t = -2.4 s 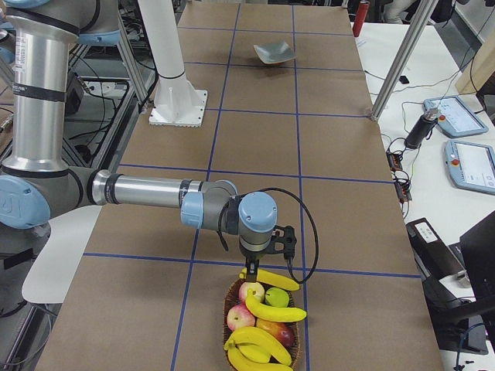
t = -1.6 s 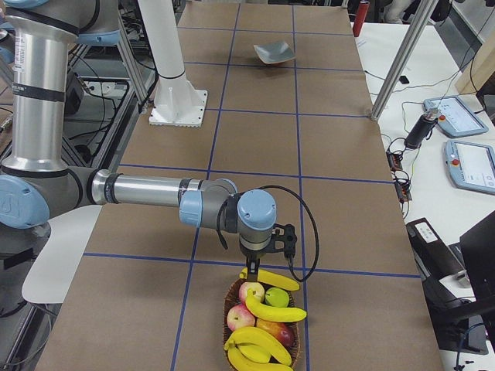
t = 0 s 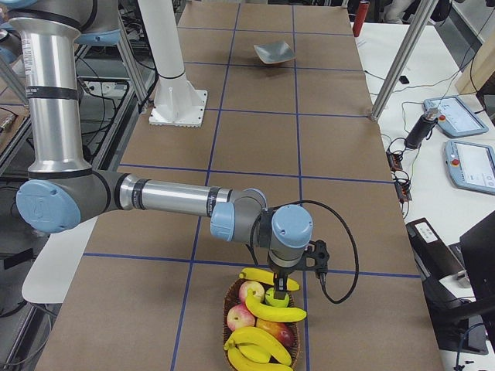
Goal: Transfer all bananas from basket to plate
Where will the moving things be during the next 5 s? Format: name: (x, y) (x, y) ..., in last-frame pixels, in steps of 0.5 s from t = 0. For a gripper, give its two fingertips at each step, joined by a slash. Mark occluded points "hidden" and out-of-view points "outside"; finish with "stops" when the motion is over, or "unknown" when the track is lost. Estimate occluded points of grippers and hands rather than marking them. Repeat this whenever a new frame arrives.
curved yellow banana: (261, 340) (261, 340) (261, 340) (261, 340) (261, 340) (261, 340) (261, 340) (262, 340) (264, 339) (273, 332) (283, 326)
robot's right gripper: (277, 258)/(276, 288) (281, 291)/(281, 324) (278, 305)/(278, 338) (270, 311)/(269, 344) (261, 313)/(259, 346) (254, 319)/(252, 350) (253, 322)/(251, 350) (252, 325)/(251, 347) (254, 327)/(253, 342) (261, 321)/(261, 337) (271, 312)/(271, 328)

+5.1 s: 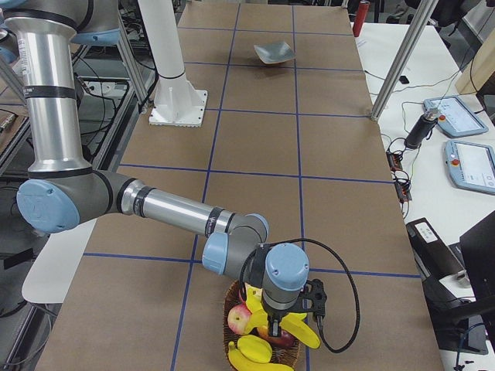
curved yellow banana: (285, 324) (312, 258) (338, 192) (314, 148) (289, 104) (274, 76) (271, 71) (269, 65) (268, 62) stops
robot's left gripper: outside outside outside (296, 2)/(295, 7) (300, 21)/(301, 24) (297, 35)/(299, 36) (292, 49)/(297, 49) (293, 53)/(298, 50) (292, 53)/(298, 48) (281, 62)/(286, 58) (273, 66)/(277, 62)
robot's right gripper: (273, 309)/(272, 326) (296, 275)/(297, 291) (325, 187)/(327, 199) (304, 122)/(305, 130) (278, 83)/(279, 90) (262, 71)/(262, 78) (258, 68)/(258, 75) (258, 61)/(259, 69) (260, 55)/(261, 63) stops

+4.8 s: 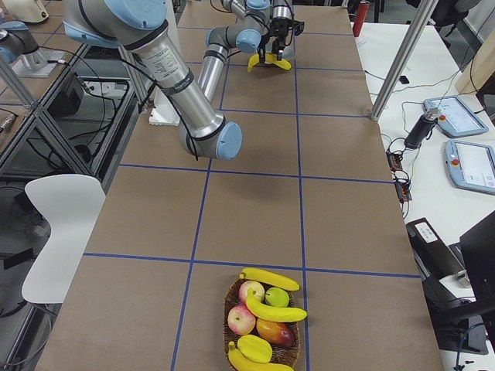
curved yellow banana: (269, 60) (270, 60) (269, 60) (270, 58) (280, 51) (290, 44) (286, 37) hidden hidden hidden hidden
robot's left gripper: (275, 66)/(279, 62) (272, 66)/(275, 64) (271, 66)/(274, 64) (270, 66)/(274, 64) (276, 66)/(279, 64) (293, 54)/(295, 54) (291, 42)/(291, 47) (285, 39)/(284, 46) (280, 46)/(278, 53) (280, 46)/(277, 56) (284, 38)/(279, 52)
robot's right gripper: (261, 54)/(262, 63) (261, 54)/(262, 62) (261, 54)/(262, 63) (262, 45)/(264, 63) (268, 45)/(269, 64) (280, 56)/(278, 76) (285, 63)/(283, 82) (286, 67)/(284, 86) (286, 67)/(285, 87) (287, 67)/(285, 86) (290, 71)/(289, 90)

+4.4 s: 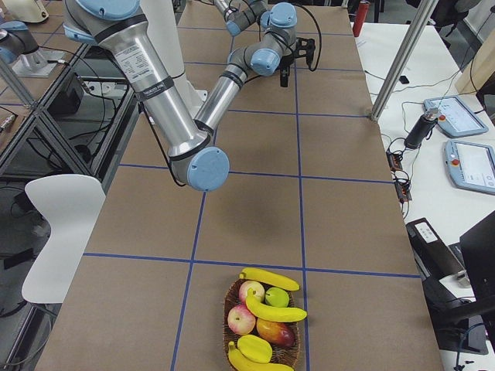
robot's left gripper: (279, 47)/(277, 55) (284, 39)/(279, 53) (287, 37)/(283, 49) (288, 38)/(285, 49) (288, 42)/(286, 52) (287, 49)/(285, 58) (286, 51)/(284, 60) (285, 53)/(283, 63) stops
robot's right gripper: (287, 67)/(285, 86) (289, 69)/(288, 89) (296, 91)/(297, 110) (299, 141)/(304, 161) (293, 180)/(301, 201) (287, 212)/(299, 230) (277, 228)/(290, 245) (271, 242)/(285, 259) (264, 251)/(278, 269) (257, 258)/(271, 276) (252, 264)/(265, 281)

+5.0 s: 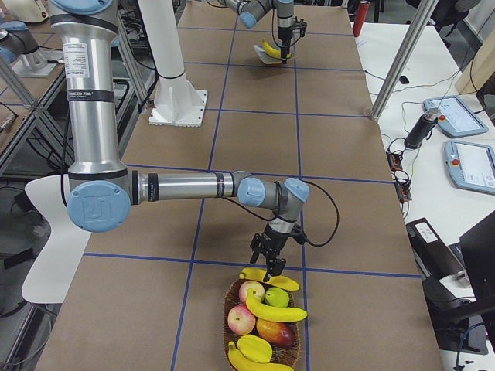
straighter yellow banana: (271, 278) (272, 277) (274, 276) (278, 275) (286, 271) (300, 255) (311, 227) (318, 191) (325, 156) (310, 128) (296, 100)
robot's left gripper: (286, 56)/(284, 64) (286, 56)/(284, 64) (286, 56)/(284, 65) (286, 56)/(284, 65) (286, 56)/(284, 65) (288, 59)/(285, 68) (288, 60)/(286, 69) (289, 62)/(289, 70) (289, 65)/(292, 69) (287, 67)/(294, 67) (281, 71)/(291, 66)
robot's right gripper: (252, 264)/(265, 281) (251, 268)/(261, 282) (251, 272)/(257, 281) (256, 265)/(263, 274) (270, 252)/(277, 260) (281, 239)/(288, 247) (297, 214)/(304, 222) (312, 175)/(316, 183) (309, 136)/(311, 145) (297, 107)/(297, 115) (286, 83)/(286, 92)

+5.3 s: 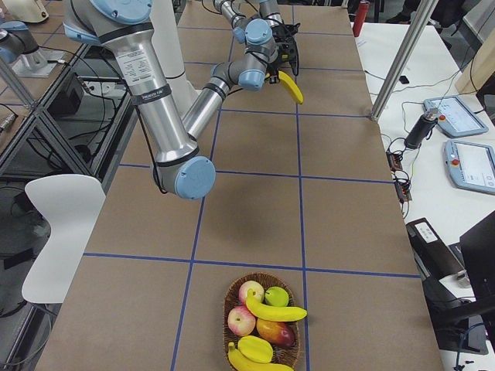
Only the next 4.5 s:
straighter yellow banana: (288, 85) (281, 80) (279, 77) stops
robot's left gripper: (280, 72)/(291, 66) (279, 71)/(292, 63) (277, 72)/(291, 64) (269, 77)/(281, 70) (267, 78)/(279, 71) (266, 79)/(277, 73) (269, 79)/(275, 77) stops
robot's right gripper: (278, 73)/(278, 83) (269, 68)/(269, 77) (263, 64)/(264, 73) (262, 64)/(263, 73) (261, 62)/(262, 71) (261, 62)/(262, 71) (261, 62)/(262, 71) (260, 60)/(261, 73) (260, 53)/(261, 74) (277, 56)/(277, 78)

